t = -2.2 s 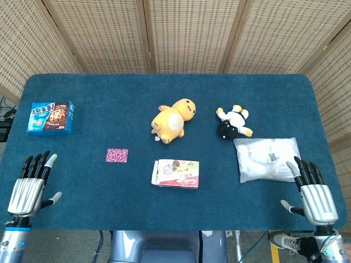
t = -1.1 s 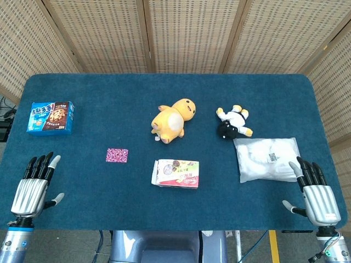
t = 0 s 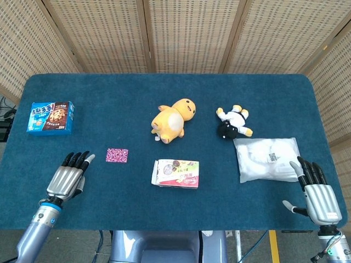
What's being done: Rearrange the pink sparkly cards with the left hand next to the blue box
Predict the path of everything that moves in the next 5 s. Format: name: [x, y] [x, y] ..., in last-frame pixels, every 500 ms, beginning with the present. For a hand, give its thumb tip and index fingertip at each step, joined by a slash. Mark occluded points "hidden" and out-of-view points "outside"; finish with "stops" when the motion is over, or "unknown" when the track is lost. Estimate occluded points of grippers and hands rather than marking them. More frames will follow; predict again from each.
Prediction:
pink sparkly card: [117, 156] [117, 156] [117, 156] [117, 155] [110, 155] [95, 155] [83, 156] [79, 157] stops
pink sparkly card: hidden hidden hidden hidden [115, 155] [111, 155] [110, 155] [110, 155] [111, 155] [111, 155] [109, 160]
left robot hand: [83, 178]/[94, 155] [99, 171]/[108, 151] [109, 173]/[118, 154] [114, 174]/[122, 156] [109, 174]/[116, 155] [94, 175]/[101, 155] [87, 173]/[94, 152] [98, 170]/[104, 150] [112, 172]/[119, 152] [113, 173]/[119, 153] [111, 177]/[117, 158]

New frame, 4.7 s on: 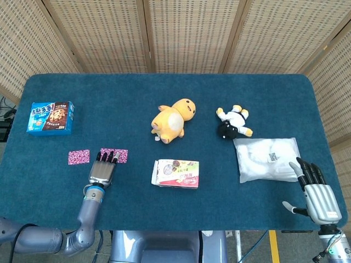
pink sparkly card: [110, 155] [108, 162] [104, 170] [103, 176] stops
left robot hand: [112, 173]/[118, 153] [110, 179]/[116, 160] [105, 187]/[111, 168] [103, 187]/[111, 167] [101, 173]/[104, 145] [101, 163]/[102, 134] [107, 163]/[108, 139] [112, 164]/[114, 142] [113, 164]/[115, 144] [114, 165]/[116, 146] [114, 165]/[116, 148]

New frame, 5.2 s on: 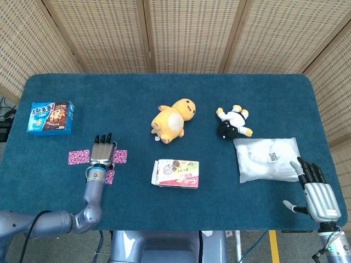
pink sparkly card: [116, 156] [116, 156] [111, 154] [96, 152] [79, 154] [75, 155] [78, 157] stops
left robot hand: [114, 164]/[116, 148] [113, 164]/[116, 148] [108, 162]/[110, 146] [93, 161]/[94, 145] [76, 162]/[76, 146] [73, 164]/[73, 148] [78, 166]/[77, 150] [91, 174]/[93, 157] [93, 182]/[98, 160] [98, 185]/[103, 163] [100, 186]/[105, 164]

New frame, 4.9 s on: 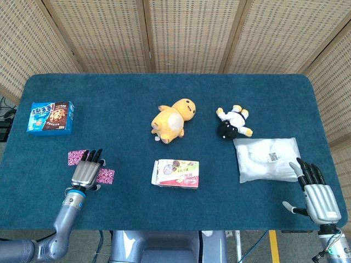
pink sparkly card: [103, 176] [103, 176] [103, 176] [103, 176] [103, 176] [103, 176] [102, 175] [102, 174] [89, 161] [77, 154] [74, 154]
left robot hand: [100, 186]/[105, 164] [100, 185]/[104, 163] [100, 185]/[105, 164] [101, 184]/[105, 166] [101, 184]/[105, 167] [101, 184]/[105, 168] [100, 183]/[103, 167] [99, 181]/[103, 165] [86, 168]/[88, 154] [76, 160]/[76, 147] [74, 161]/[72, 146]

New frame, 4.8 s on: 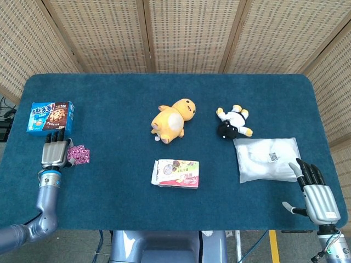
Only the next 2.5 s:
left robot hand: [73, 160]/[72, 146] [75, 162]/[73, 147] [75, 164]/[74, 149] [75, 164]/[73, 147] [78, 163]/[77, 142] [80, 174]/[79, 144]

